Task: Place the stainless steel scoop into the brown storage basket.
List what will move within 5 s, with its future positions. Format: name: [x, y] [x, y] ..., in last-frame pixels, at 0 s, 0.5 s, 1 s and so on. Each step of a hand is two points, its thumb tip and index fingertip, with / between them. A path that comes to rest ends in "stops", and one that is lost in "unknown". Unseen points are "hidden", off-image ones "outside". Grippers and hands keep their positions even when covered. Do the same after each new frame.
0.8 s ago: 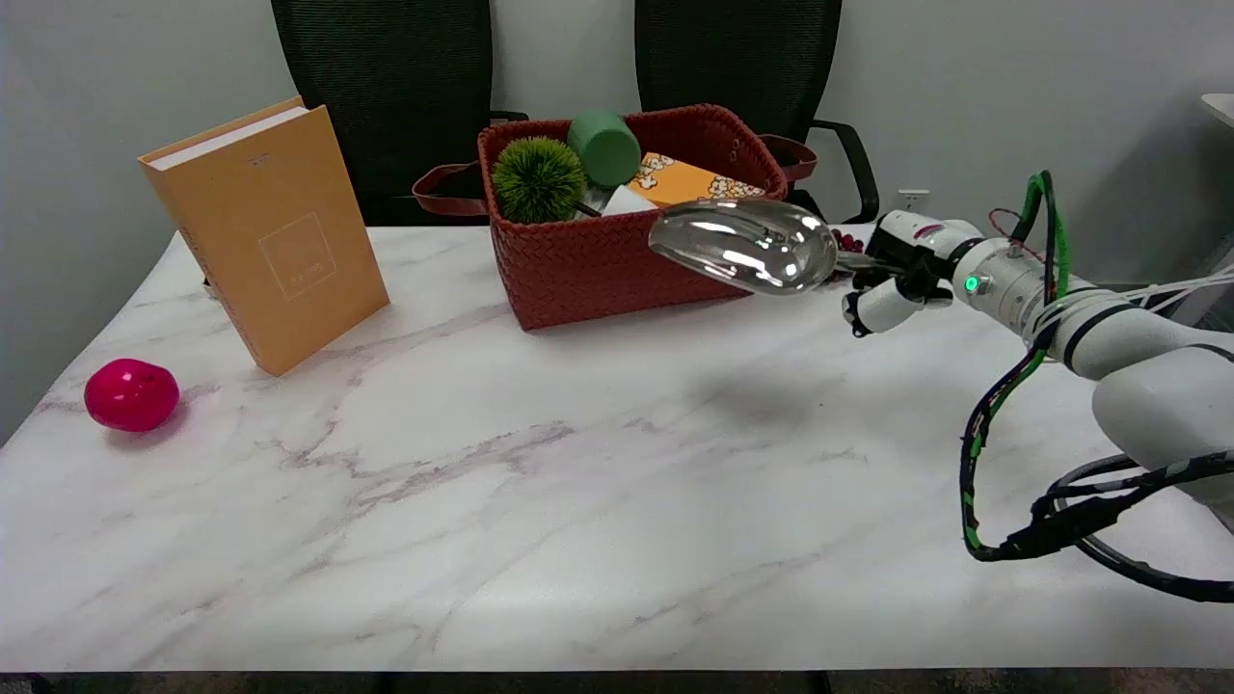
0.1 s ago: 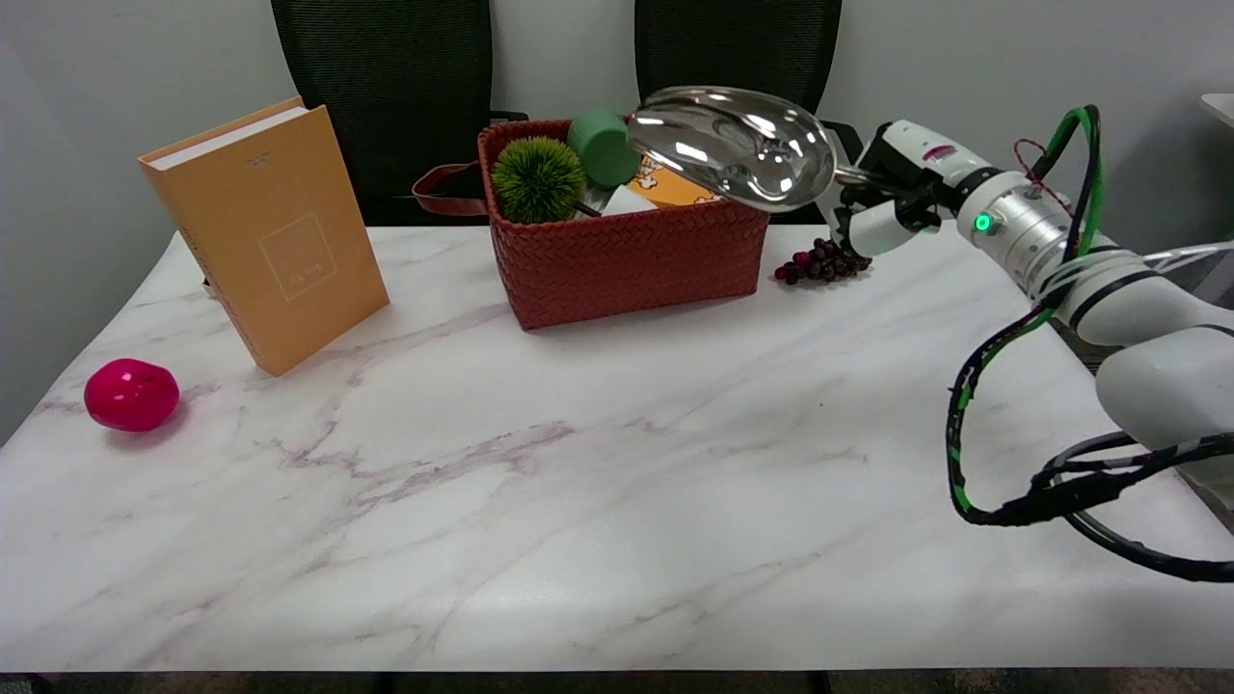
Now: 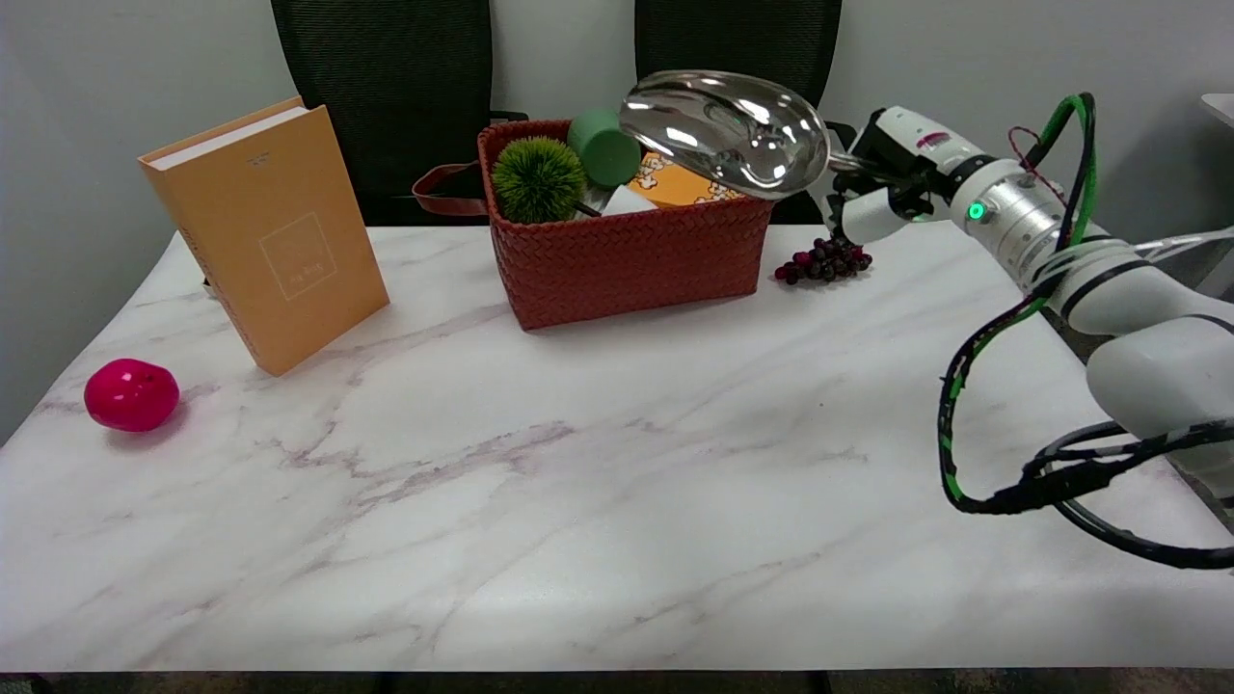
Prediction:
stainless steel scoop: [746, 139] [688, 90] [633, 54] [586, 75] [555, 90] [550, 98] [588, 102] [604, 113] stops
white five-fingered robot hand: [841, 241]/[837, 185] [783, 195]/[782, 140] [727, 157]/[729, 104] [680, 152]/[681, 104] [650, 148]/[649, 106] [644, 148]/[642, 110] [675, 150]/[678, 113] [690, 164]/[693, 124] [662, 182]/[698, 128] [634, 179]/[698, 125] [624, 158]/[698, 127]

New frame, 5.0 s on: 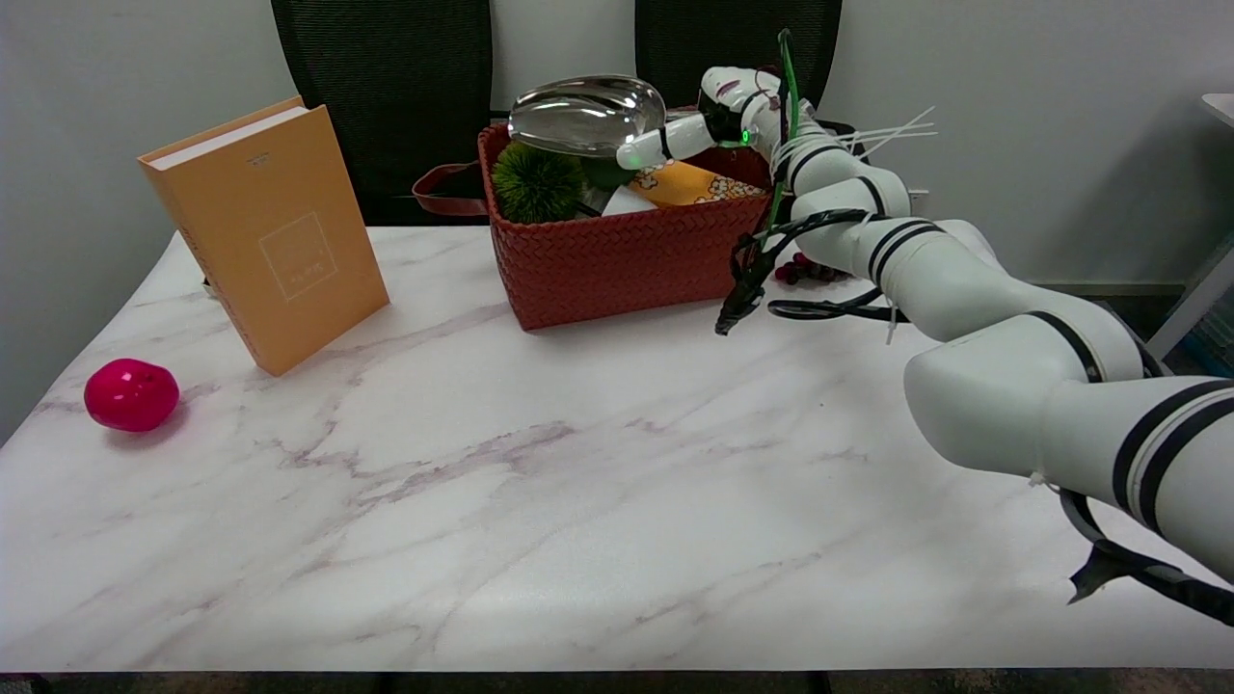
stainless steel scoop: [604, 118] [595, 134] [587, 143] stops
white five-fingered robot hand: [623, 156]/[698, 127] [613, 168]/[690, 143] [604, 169]/[683, 154] [600, 168]/[679, 170] [601, 161]/[667, 138] [603, 139]/[663, 82] [618, 101]/[683, 25] [660, 60]/[732, 3] [735, 35]/[800, 0] [824, 38]/[880, 0] [870, 62]/[941, 0]

